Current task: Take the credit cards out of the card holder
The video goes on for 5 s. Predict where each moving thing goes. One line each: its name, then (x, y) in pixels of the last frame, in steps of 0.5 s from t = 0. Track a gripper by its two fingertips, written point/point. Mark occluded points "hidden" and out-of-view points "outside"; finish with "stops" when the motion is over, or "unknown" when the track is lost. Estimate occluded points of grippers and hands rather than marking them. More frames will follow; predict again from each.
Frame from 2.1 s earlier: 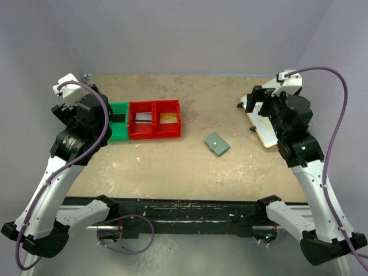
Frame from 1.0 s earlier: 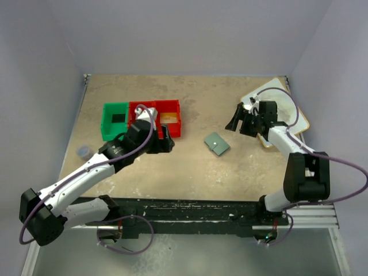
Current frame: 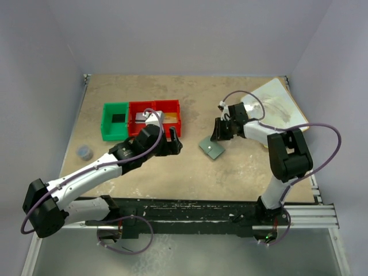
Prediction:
green card holder: (212, 148) (201, 168) (202, 169) (202, 169) (200, 168) (194, 171) (188, 176) (183, 176) (178, 178) (175, 176) (175, 175)
left gripper: (173, 128)/(162, 131) (191, 153)/(188, 164) (203, 162)/(198, 171) (209, 165)/(204, 172) (206, 169)/(204, 172) (196, 170)/(194, 173) (185, 171)/(183, 174) (171, 173)/(169, 176) (165, 175)/(164, 178) (162, 168)/(161, 173) (163, 157)/(159, 165)
right gripper: (212, 140)/(223, 140) (202, 159)/(212, 161) (204, 159)/(212, 162) (206, 159)/(214, 162) (208, 159)/(214, 163) (205, 158)/(213, 162) (201, 157)/(212, 162) (192, 163)/(205, 165) (171, 164)/(184, 165) (167, 169)/(179, 170) (167, 168)/(178, 169)

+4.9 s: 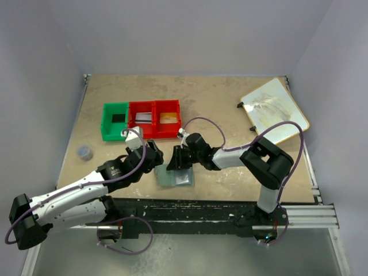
green bin: (115, 121) (115, 121) (115, 121) (115, 121) (115, 121) (116, 121) (125, 125) (129, 126) stops
red double bin: (154, 120) (154, 120) (154, 120) (154, 120) (154, 120) (155, 120) (163, 119) (167, 119) stops
left gripper: (160, 156)/(157, 164) (171, 162)/(169, 168) (170, 163)/(168, 167) (164, 171)/(163, 174) (163, 174)/(162, 177) (163, 174)/(162, 177) (164, 173)/(163, 176) (165, 173)/(164, 175) stops
right gripper: (167, 168)/(178, 169) (169, 168)/(178, 168) (169, 167)/(178, 168) (168, 163)/(179, 165) (171, 121)/(180, 125) (176, 122)/(180, 127) (185, 119)/(189, 124) (196, 118)/(205, 121) (196, 131)/(207, 134) (191, 146)/(202, 150) (185, 162)/(198, 167)

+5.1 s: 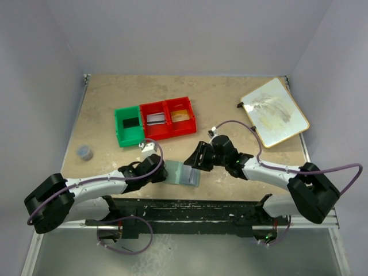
left gripper: (167, 172)/(166, 175) (167, 172)/(166, 175) (168, 172)/(167, 175) (167, 171)/(166, 174) (161, 166)/(159, 169) (169, 165)/(167, 168) (176, 165)/(173, 167) (177, 164)/(175, 166) (182, 163)/(179, 165) (177, 166)/(175, 169) (171, 169)/(170, 173)
right gripper: (185, 164)/(197, 169) (184, 165)/(196, 170) (184, 165)/(197, 171) (174, 161)/(186, 166) (171, 164)/(182, 167) (176, 164)/(186, 167) (180, 169)/(190, 172) (182, 180)/(193, 183) (186, 187)/(195, 190) (185, 175)/(195, 179) (183, 162)/(194, 167)

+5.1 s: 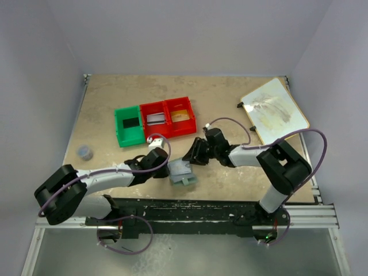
green card holder: (182, 172) (189, 170) (188, 171) (188, 172) (188, 172) (187, 172) (187, 172) (187, 173) stops
left gripper: (170, 170)/(168, 174) (176, 176)/(174, 179) (177, 165)/(174, 168) (181, 163)/(178, 165) (181, 165)/(178, 167) (180, 165)/(177, 167) (178, 165)/(175, 168) stops
right gripper: (183, 159)/(193, 164) (179, 151)/(190, 154) (187, 157)/(197, 161) (189, 166)/(197, 170) (188, 167)/(196, 171) (187, 167)/(195, 171) (187, 167)/(194, 171) (188, 168)/(194, 172) stops

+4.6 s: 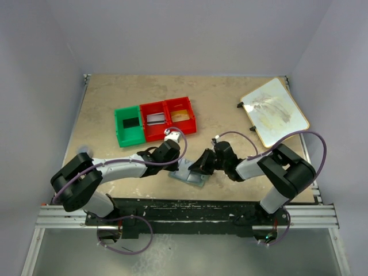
green card holder: (189, 172) (190, 173) (190, 174) (190, 176) (190, 176) (191, 177) (193, 179) (198, 176) (202, 172) stops
silver credit card: (183, 170) (185, 170) (186, 171) (186, 172) (186, 172) (187, 174) (189, 176) (193, 173) (196, 171) stops
left gripper: (177, 168)/(174, 170) (178, 168)/(175, 170) (177, 169)/(174, 171) (185, 170)/(182, 171) (187, 169)/(185, 171) (187, 169)/(185, 171) (188, 170)/(185, 172) (188, 169)/(185, 171) (189, 168)/(186, 171) (186, 169)/(184, 171) (188, 172)/(185, 174)
right gripper: (189, 168)/(194, 171) (191, 169)/(195, 172) (192, 171)/(195, 173) (192, 171)/(195, 173) (192, 172)/(195, 175) (193, 173)/(196, 175) (195, 176)/(198, 178) (198, 172)/(201, 174) (203, 169)/(206, 171) stops

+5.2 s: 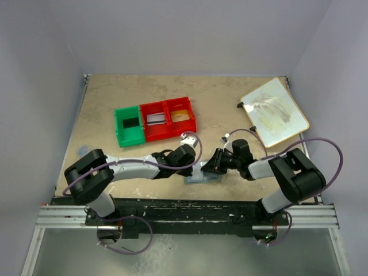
silver credit card: (198, 171) (198, 171) (203, 170) (206, 170) (209, 170) (209, 170) (210, 170) (210, 169) (215, 163) (221, 141) (187, 118)
left gripper: (191, 173)/(188, 175) (191, 173)/(189, 175) (195, 171)/(192, 174) (195, 171)/(193, 174) (196, 171)/(193, 174) (200, 170)/(197, 172) (204, 171)/(201, 174) (203, 172)/(200, 174) (201, 172)/(198, 174) (194, 167)/(191, 170) (164, 163)/(160, 172)
right gripper: (201, 169)/(206, 172) (202, 170)/(205, 171) (206, 168)/(208, 169) (210, 168)/(212, 170) (213, 169)/(215, 171) (213, 169)/(215, 171) (214, 168)/(217, 172) (210, 169)/(212, 171) (214, 162)/(216, 164) (220, 142)/(221, 144) (187, 118)/(189, 120)

